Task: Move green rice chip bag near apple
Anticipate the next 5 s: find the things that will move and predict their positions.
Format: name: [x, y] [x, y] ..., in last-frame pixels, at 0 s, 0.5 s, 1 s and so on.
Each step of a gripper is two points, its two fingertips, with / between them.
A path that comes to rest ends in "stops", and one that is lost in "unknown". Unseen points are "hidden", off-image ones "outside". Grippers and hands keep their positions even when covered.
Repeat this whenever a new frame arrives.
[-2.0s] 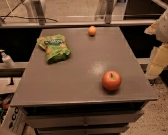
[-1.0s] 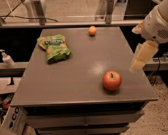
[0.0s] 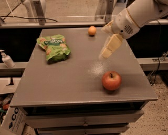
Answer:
green rice chip bag: [55, 48] [55, 48] [55, 48] [55, 48] [55, 48] [55, 48] [55, 48] [52, 46] [53, 44] [58, 43] [68, 42]
robot gripper with yellow fingers: [101, 58]/[102, 30] [98, 58]/[99, 30] [92, 58]/[93, 30] [82, 54]/[84, 28] [74, 55]/[76, 30] [67, 57]/[69, 34] [61, 57]/[62, 37] [59, 55]/[60, 40] [61, 50]/[62, 41] [67, 46]/[68, 39] [76, 46]/[78, 38]

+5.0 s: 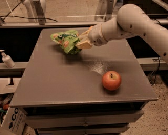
green rice chip bag: [68, 42] [79, 47] [90, 50] [100, 53] [106, 55] [109, 57] [111, 57] [111, 58] [111, 58] [112, 59] [112, 59]
robot gripper with yellow fingers: [76, 46]/[78, 38] [88, 51]/[89, 44] [99, 55]/[100, 47] [109, 58]/[111, 50] [116, 62]/[118, 54] [120, 65]/[121, 57] [123, 68]/[124, 59] [122, 69]/[124, 59] [122, 74]/[123, 60] [124, 81]/[126, 52] [128, 83]/[131, 51]

